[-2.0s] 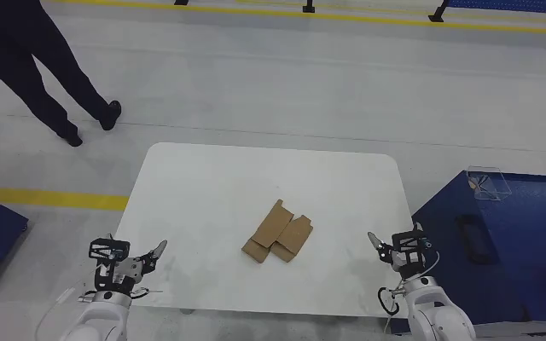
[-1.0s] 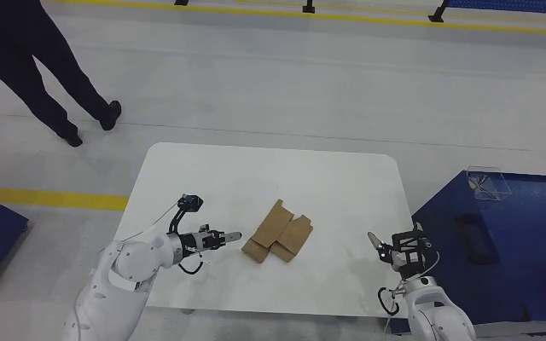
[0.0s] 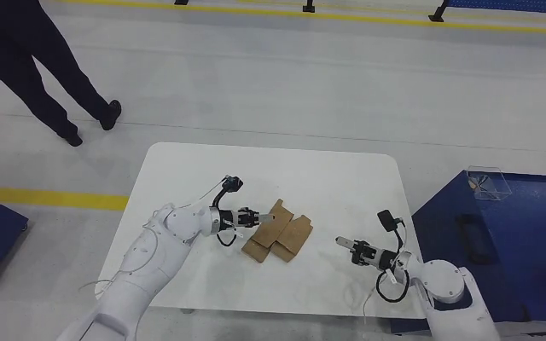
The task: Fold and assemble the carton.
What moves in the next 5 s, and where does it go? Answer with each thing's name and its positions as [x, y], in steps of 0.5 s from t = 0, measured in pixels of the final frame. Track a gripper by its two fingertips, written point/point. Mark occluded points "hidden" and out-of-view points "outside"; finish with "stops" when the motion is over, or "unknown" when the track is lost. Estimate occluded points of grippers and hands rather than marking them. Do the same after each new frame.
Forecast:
brown cardboard carton: [277, 233] [277, 233] [284, 236] [289, 237] [289, 237] [289, 237] [291, 235] [299, 230] [307, 224] [305, 232] [313, 224]
robot's left gripper: [252, 216]/[275, 217] [250, 221]/[276, 222] [262, 238]/[287, 238] [263, 230]/[285, 225] [267, 234]/[290, 230] [266, 236]/[289, 230] [272, 239]/[294, 235] [283, 232]/[284, 232] [297, 221]/[297, 221] [295, 232]/[295, 232] [262, 233]/[261, 223]
robot's right gripper: [336, 238]/[353, 254] [326, 224]/[329, 251] [328, 215]/[328, 245] [330, 207]/[332, 234] [314, 211]/[323, 229] [308, 215]/[318, 234] [306, 215]/[315, 236] [314, 210]/[317, 234] [339, 206]/[325, 229] [327, 220]/[317, 230] [331, 218]/[331, 218]

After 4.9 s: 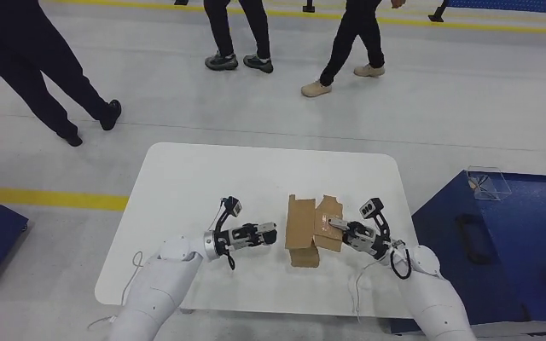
brown cardboard carton: [311, 228] [320, 205] [314, 212] [308, 219] [363, 190] [359, 193] [336, 207] [316, 216] [308, 213] [301, 199] [276, 204]
robot's left gripper: [277, 231]/[275, 224] [251, 239]/[251, 226] stops
robot's right gripper: [328, 220]/[328, 220] [334, 203]/[334, 203] [318, 239]/[317, 239] [320, 233]/[319, 233] [402, 179]/[401, 180] [295, 205]/[295, 206] [366, 203]/[365, 203] [335, 229]/[335, 228] [348, 226]/[348, 225] [321, 209]/[322, 207] [299, 221]/[299, 220]

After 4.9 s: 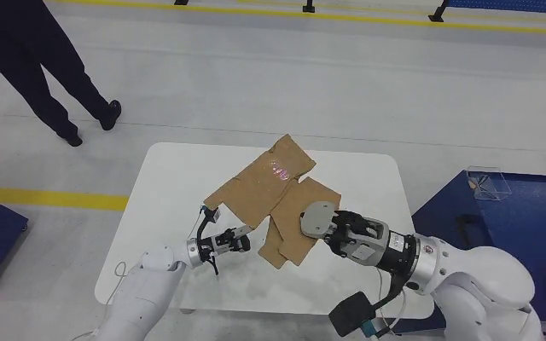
brown cardboard carton: [276, 200] [278, 221] [328, 219] [359, 217] [357, 216] [337, 228] [311, 251] [302, 257] [287, 207] [311, 220] [311, 224]
robot's left gripper: [251, 239]/[251, 226] [251, 239]/[251, 226] [251, 239]/[251, 226] [251, 239]/[251, 226] [250, 238]/[249, 222] [256, 248]/[235, 214] [276, 258]/[267, 245] [278, 258]/[278, 258] [265, 215]/[264, 214] [288, 223]/[287, 223] [291, 227]/[290, 227]
robot's right gripper: [300, 217]/[300, 217] [301, 242]/[302, 242] [417, 263]/[418, 261] [385, 232]/[385, 231] [379, 227]/[378, 227] [353, 227]/[353, 227] [322, 251]/[322, 251] [316, 253]/[313, 256] [373, 245]/[339, 230] [345, 257]/[326, 234] [324, 252]/[317, 243]

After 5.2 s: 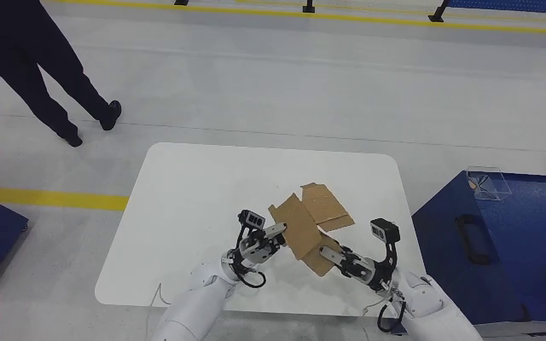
brown cardboard carton: [311, 226] [317, 241] [296, 274] [303, 289] [305, 287] [311, 273] [307, 282] [304, 285] [301, 280] [292, 274] [309, 249]
robot's left gripper: [288, 224]/[287, 224] [238, 199]/[205, 186] [273, 214]/[242, 198] [295, 260]/[280, 229] [287, 245]/[268, 218] [255, 247]/[278, 259] [259, 261]/[290, 276] [266, 267]/[296, 281] [288, 271]/[288, 271] [288, 263]/[288, 263] [306, 264]/[306, 263]
robot's right gripper: [320, 248]/[320, 248] [321, 248]/[321, 248] [317, 289]/[317, 288] [319, 296]/[319, 296] [317, 291]/[317, 291] [327, 278]/[327, 278] [320, 287]/[320, 287] [318, 293]/[318, 293] [319, 290]/[320, 285] [380, 249]/[346, 241] [377, 232]/[354, 223]

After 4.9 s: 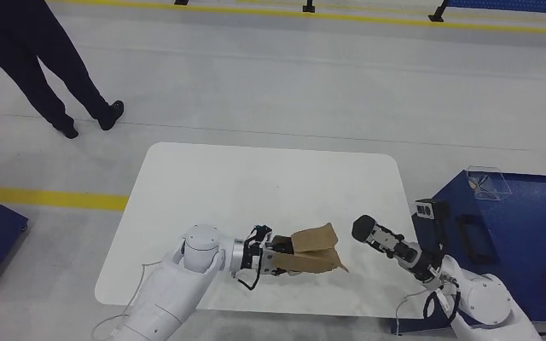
brown cardboard carton: [310, 251] [305, 238] [302, 235] [297, 233] [300, 238] [303, 242] stops
robot's left gripper: [306, 263]/[306, 262] [310, 256]/[310, 255] [308, 250]/[308, 250] [304, 248]/[304, 248] [302, 248]/[302, 247] [302, 248]/[302, 247] [307, 251]/[307, 251] [312, 262]/[312, 261] stops
robot's right gripper: [376, 233]/[354, 224] [364, 220]/[371, 210] [329, 237]/[353, 227] [308, 252]/[333, 237] [319, 244]/[342, 228] [319, 240]/[342, 227] [322, 232]/[347, 226] [320, 232]/[343, 226] [336, 227]/[353, 218] [341, 224]/[358, 216] [333, 227]/[351, 221]

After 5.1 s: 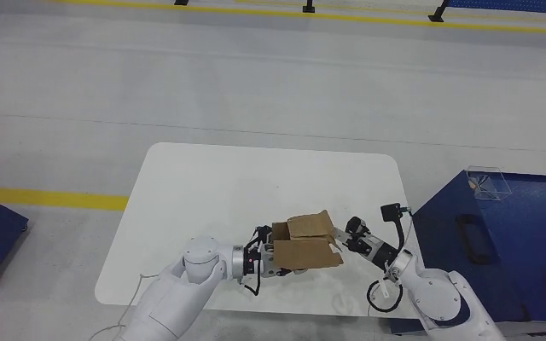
brown cardboard carton: [305, 242] [302, 242] [289, 222] [291, 223] [293, 227] [301, 232] [298, 233] [296, 233] [294, 231] [294, 233] [294, 236]
robot's left gripper: [312, 259]/[312, 258] [310, 258]/[311, 258] [300, 235]/[300, 234] [304, 237]/[304, 237] [306, 238]/[306, 238] [311, 243]/[311, 243] [308, 244]/[308, 243] [308, 244]/[308, 244] [305, 243]/[305, 243] [305, 244]/[305, 244] [308, 248]/[308, 248]
robot's right gripper: [329, 230]/[348, 223] [316, 236]/[335, 228] [338, 223]/[354, 215] [319, 229]/[343, 221] [315, 230]/[337, 220] [330, 207]/[367, 197] [315, 222]/[353, 205] [306, 226]/[344, 208] [321, 217]/[358, 206] [316, 240]/[342, 232] [324, 233]/[346, 226]

